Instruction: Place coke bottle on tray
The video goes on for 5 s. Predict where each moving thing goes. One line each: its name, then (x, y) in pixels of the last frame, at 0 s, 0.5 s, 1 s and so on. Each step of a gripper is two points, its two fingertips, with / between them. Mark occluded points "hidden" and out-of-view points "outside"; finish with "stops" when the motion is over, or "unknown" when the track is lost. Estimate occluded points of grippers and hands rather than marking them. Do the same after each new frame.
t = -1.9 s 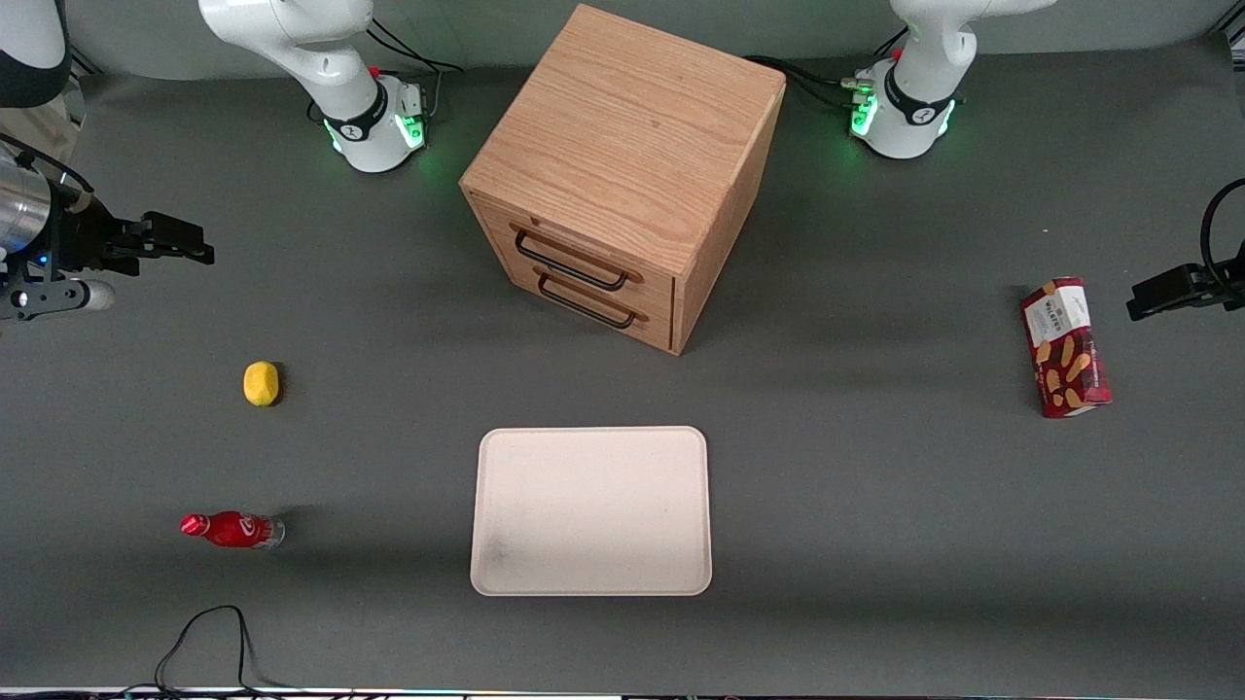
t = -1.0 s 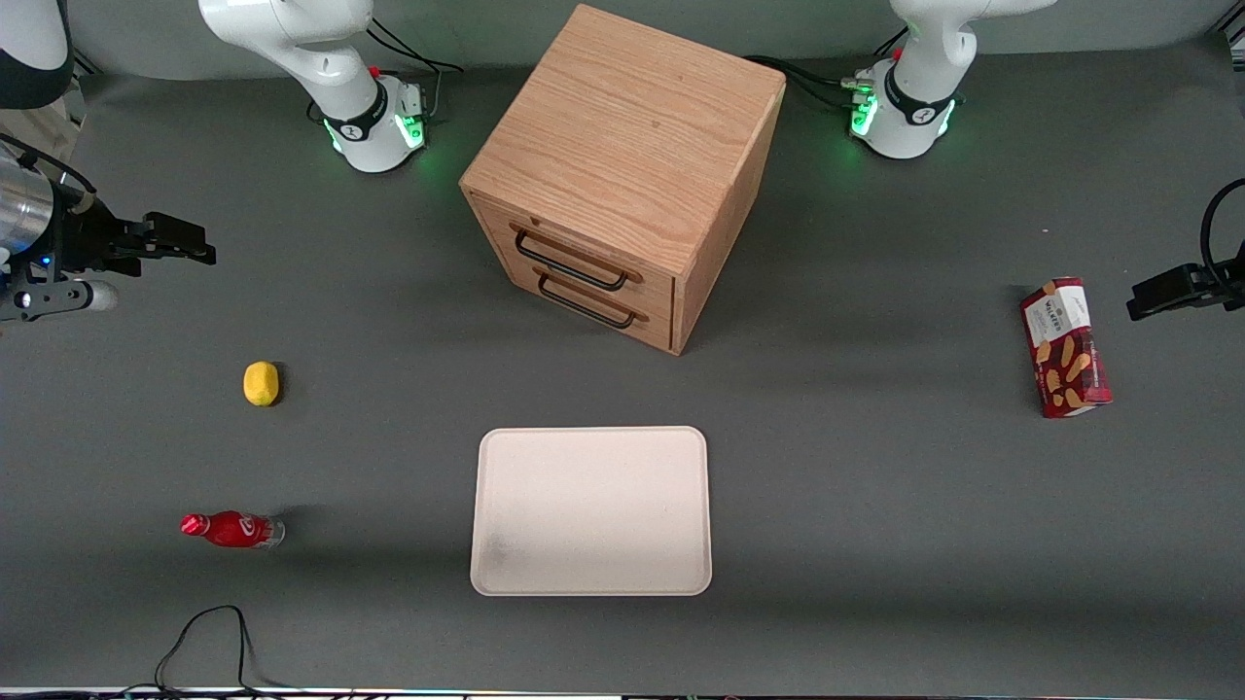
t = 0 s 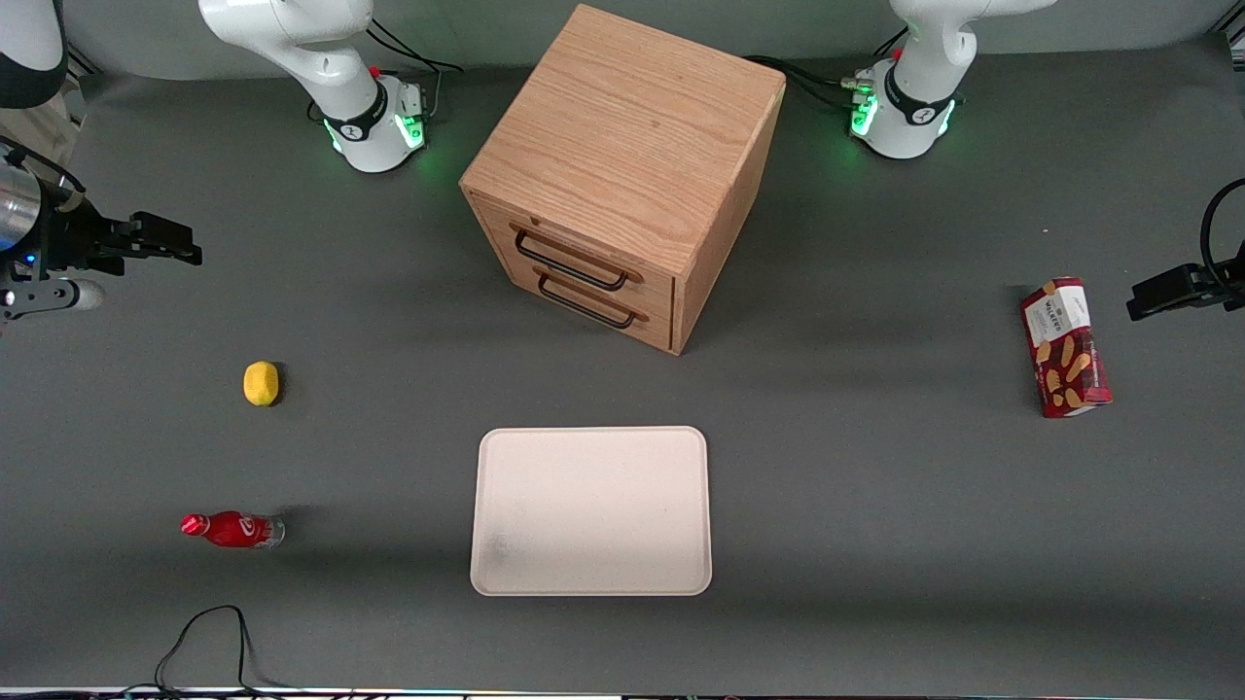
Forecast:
red coke bottle: (235, 529) (235, 529) (235, 529) (235, 529) (235, 529) (235, 529) (235, 529) (235, 529) (233, 525) (215, 483) (168, 404)
gripper: (127, 268)/(198, 258) (100, 306)/(171, 301) (69, 396)/(138, 393) (99, 454)/(165, 448) (133, 505)/(196, 499) (174, 531)/(235, 522) (178, 532)/(237, 523) (195, 528)/(220, 525) (197, 525)/(218, 522) (171, 488)/(193, 485) (110, 401)/(134, 398)

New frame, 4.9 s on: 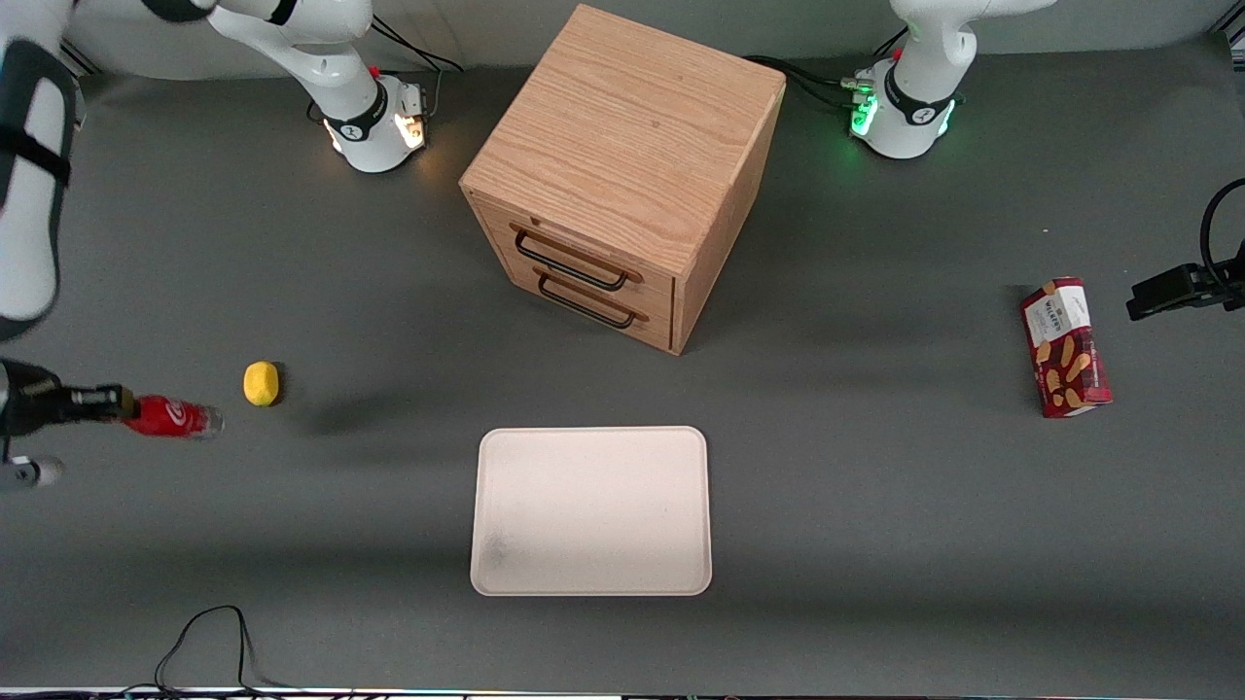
red coke bottle: (169, 416) (161, 321) (182, 319) (253, 372) (364, 442) (446, 498) (469, 527) (480, 543) stops
gripper: (115, 416)/(139, 413) (98, 303)/(123, 300) (115, 296)/(140, 294) (202, 370)/(226, 371) (337, 453)/(359, 456) (412, 486)/(432, 490) (433, 517)/(451, 524) (449, 528)/(467, 535) (449, 529)/(469, 537) (427, 522)/(480, 543) (427, 522)/(480, 543)

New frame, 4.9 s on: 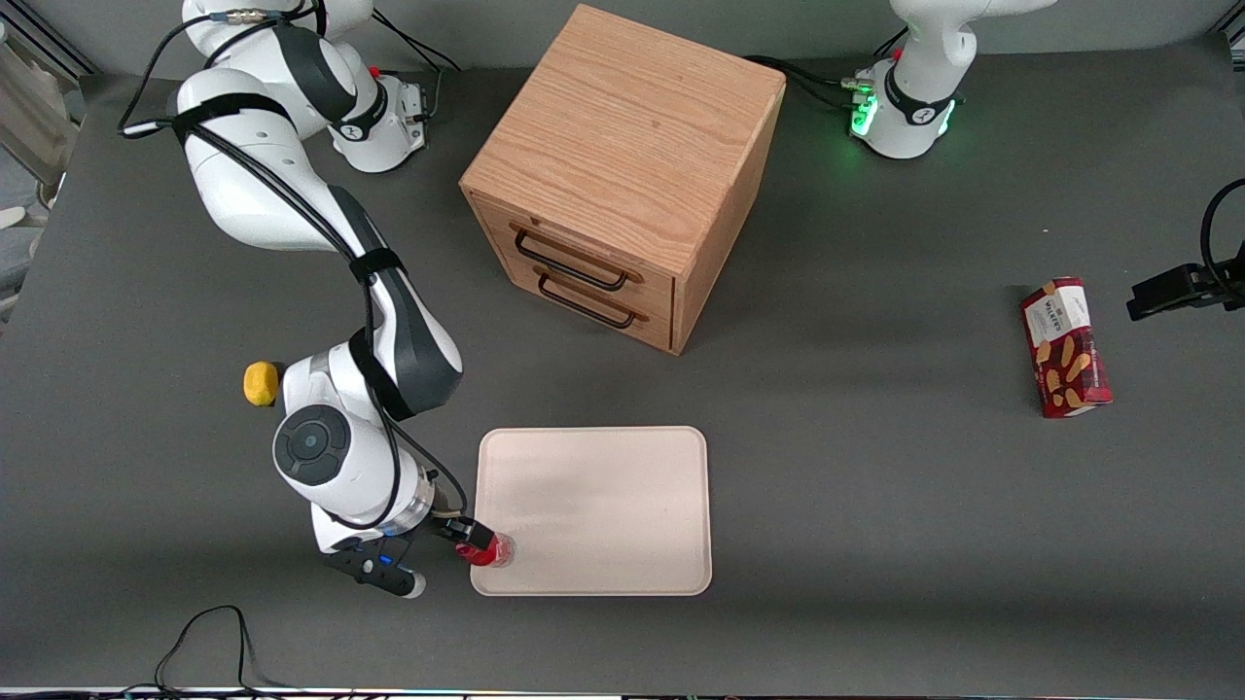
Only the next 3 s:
gripper: (426, 522)/(480, 543) (432, 515)/(485, 539) (421, 497)/(475, 524) (368, 434)/(430, 459) (268, 389)/(333, 399) (175, 310)/(243, 306) (154, 283)/(226, 277)

